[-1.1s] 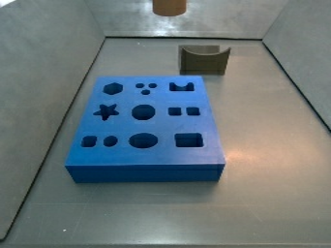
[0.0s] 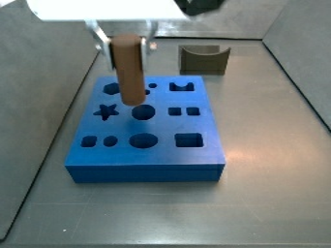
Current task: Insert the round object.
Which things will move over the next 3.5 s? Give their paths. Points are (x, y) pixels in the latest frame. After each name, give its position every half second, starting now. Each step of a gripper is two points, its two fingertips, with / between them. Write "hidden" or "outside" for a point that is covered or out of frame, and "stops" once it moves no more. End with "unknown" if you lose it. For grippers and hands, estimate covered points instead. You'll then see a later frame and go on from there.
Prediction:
brown cylinder peg: (130, 70) (138, 79) (144, 87) (140, 88) (138, 96) (138, 100) (137, 104) (135, 112)
blue board with shaped holes: (146, 128) (146, 128) (146, 128) (146, 128) (144, 129) (143, 129) (142, 129) (139, 134)
gripper: (140, 66)/(115, 66) (155, 85)/(132, 84) (154, 85)/(131, 85) (153, 85)/(130, 85) (148, 96)/(126, 96) (150, 98)/(128, 97) (147, 104)/(126, 103) (145, 115)/(125, 113)

